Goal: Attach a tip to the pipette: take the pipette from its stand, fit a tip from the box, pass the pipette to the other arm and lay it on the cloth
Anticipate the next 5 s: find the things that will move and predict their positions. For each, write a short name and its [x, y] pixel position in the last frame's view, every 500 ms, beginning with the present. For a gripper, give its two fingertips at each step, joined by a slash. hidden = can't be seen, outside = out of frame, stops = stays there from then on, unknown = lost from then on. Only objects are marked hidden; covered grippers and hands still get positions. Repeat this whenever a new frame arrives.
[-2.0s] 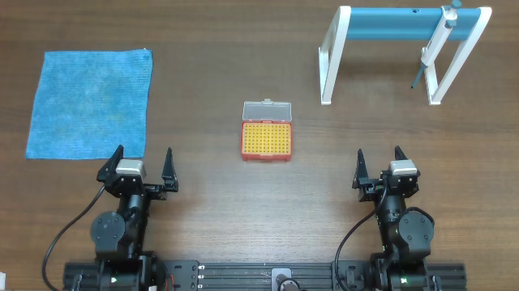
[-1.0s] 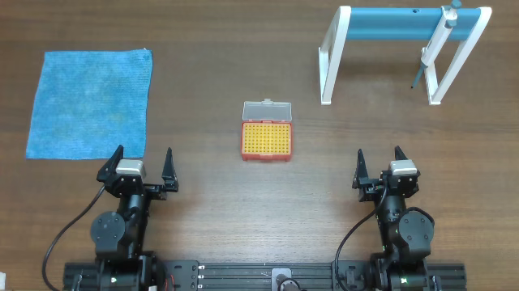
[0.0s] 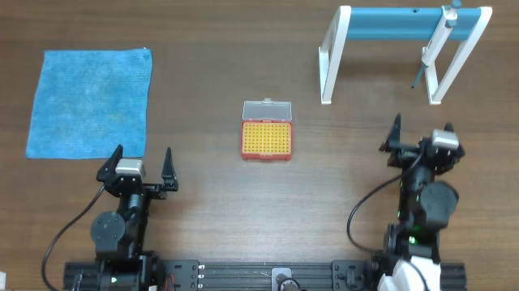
white and blue pipette: [436, 41] [436, 41] [436, 41] [433, 40] [403, 55] [334, 86] [267, 99] [265, 99] [263, 102] [262, 117] [261, 132]
yellow pipette tip: [268, 135] [268, 135] [268, 135] [268, 135] [268, 135] [268, 135] hidden hidden hidden hidden [289, 209]
right gripper: [399, 113]/[449, 123] [406, 66]/[454, 72] [405, 52]/[453, 54] [406, 42]/[443, 43] [392, 58]/[411, 57] [320, 91]/[338, 86] [249, 105]/[266, 99] [248, 106]/[264, 99] [247, 111]/[263, 104] [246, 134]/[259, 126] [245, 158]/[255, 148]

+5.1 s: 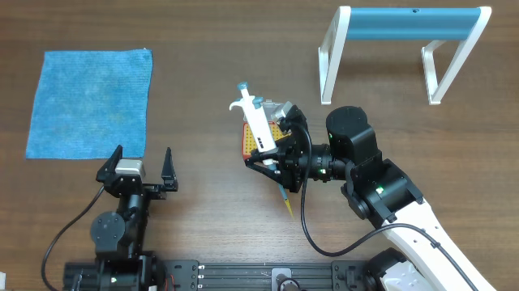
white and blue pipette: [260, 135] [260, 134] [259, 136] [258, 140] [261, 139] [81, 91] [89, 90] [96, 90] [95, 90] hidden [89, 90]
yellow pipette tip: [289, 209] [288, 211] [287, 213] [288, 217] [290, 209] [115, 158] hidden hidden hidden hidden [71, 143]
left gripper: [120, 145]/[169, 147] [187, 155]/[190, 158] [246, 124]/[243, 153] [259, 112]/[264, 129] [259, 113]/[265, 116] [65, 74]/[79, 68] [77, 74]/[92, 70] [89, 73]/[105, 73] [96, 73]/[122, 78] [154, 65]/[165, 91] [168, 187]/[182, 168]
right gripper: [245, 162]/[254, 153] [244, 162]/[253, 153] [244, 165]/[252, 155] [242, 172]/[251, 162] [263, 164]/[278, 148] [332, 127]/[336, 123] [341, 116]/[345, 112] [350, 104]/[354, 100] [352, 114]/[362, 108] [361, 161]/[405, 148] [345, 188]/[382, 183]

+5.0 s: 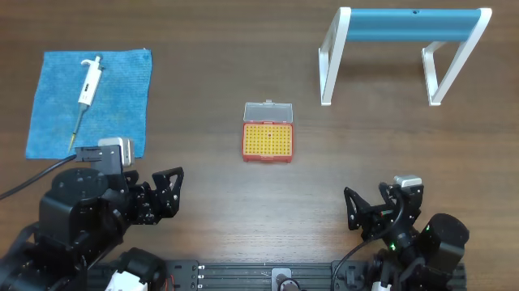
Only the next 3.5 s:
left gripper: [168, 187]/[182, 168] [162, 199]/[175, 182] [147, 179]/[170, 169] [133, 128]/[176, 126] [127, 143]/[173, 143] stops
right gripper: [345, 188]/[382, 183] [345, 188]/[381, 183] [345, 188]/[381, 183] [345, 188]/[381, 183] [345, 188]/[381, 183] [348, 180]/[386, 175] [362, 148]/[404, 145] [362, 148]/[404, 145]

